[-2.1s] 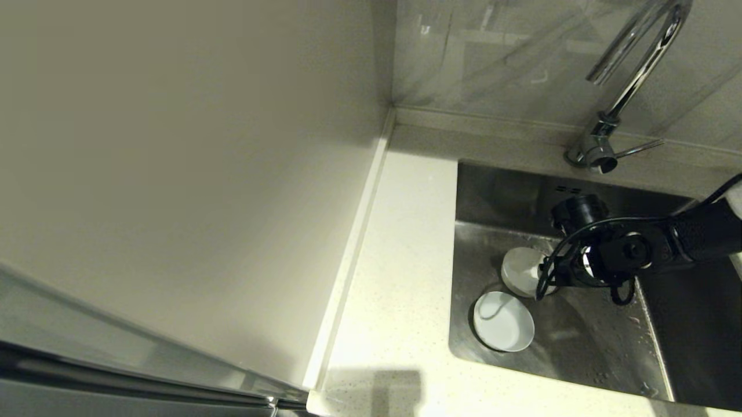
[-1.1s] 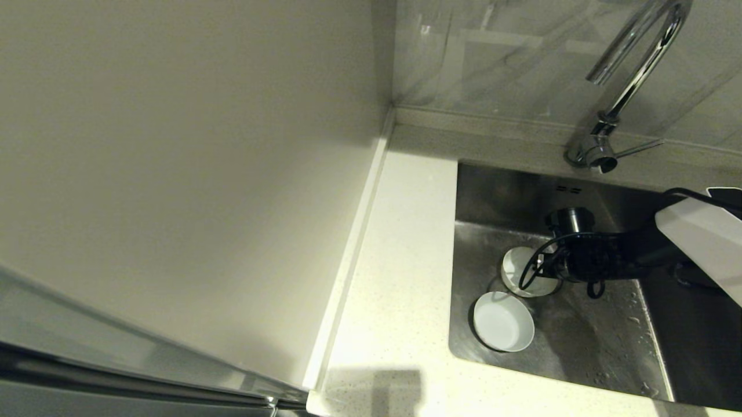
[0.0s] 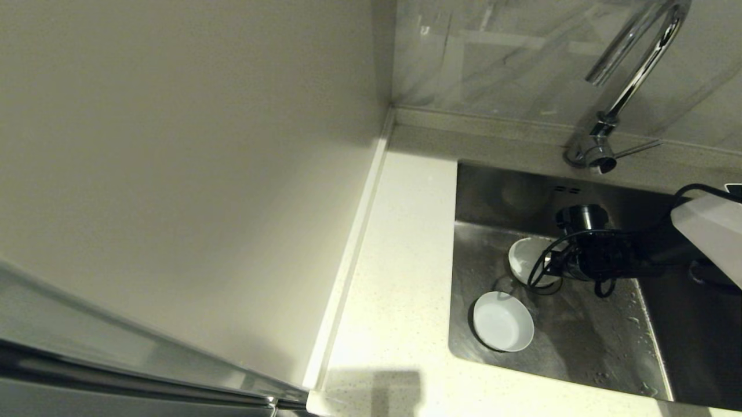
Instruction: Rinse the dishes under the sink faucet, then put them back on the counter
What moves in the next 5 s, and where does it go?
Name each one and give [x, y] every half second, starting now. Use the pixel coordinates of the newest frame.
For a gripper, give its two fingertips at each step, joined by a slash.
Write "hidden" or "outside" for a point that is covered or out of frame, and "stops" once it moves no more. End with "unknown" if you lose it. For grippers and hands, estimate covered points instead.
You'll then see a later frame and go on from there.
white bowl: [538, 262] [583, 254] [679, 263] [738, 205] [739, 169] [739, 174] hidden hidden hidden hidden hidden
robot's right gripper: [560, 268]/[561, 268] [608, 249]/[609, 249] [739, 281]/[741, 281] outside outside outside outside outside outside outside outside

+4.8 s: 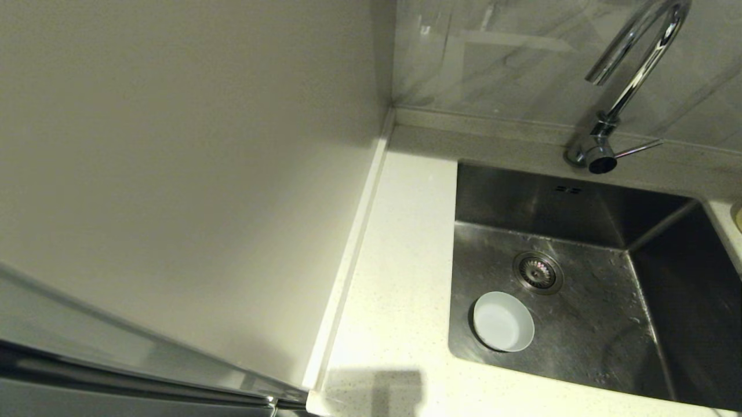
robot's right gripper: outside outside [702, 220]/outside [612, 288]/[676, 280] [609, 304]/[673, 299] [618, 306]/[684, 300] [608, 327]/[673, 320] [534, 306]/[586, 296] [504, 314]/[551, 304] [492, 312]/[536, 304] [497, 320]/[523, 316]

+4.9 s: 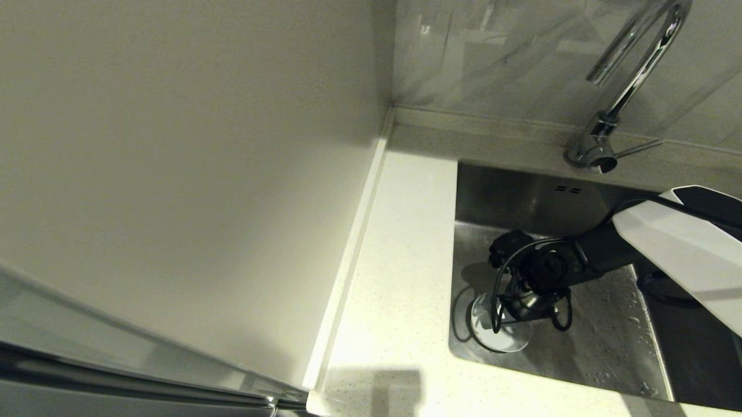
pale blue bowl: [501, 322] [491, 310] [573, 276] [660, 240] [719, 202] hidden hidden hidden hidden hidden hidden
robot's right gripper: [497, 319]/[525, 314] [514, 308]/[516, 308] [553, 294]/[554, 294] [689, 262]/[691, 262] outside outside outside outside stops

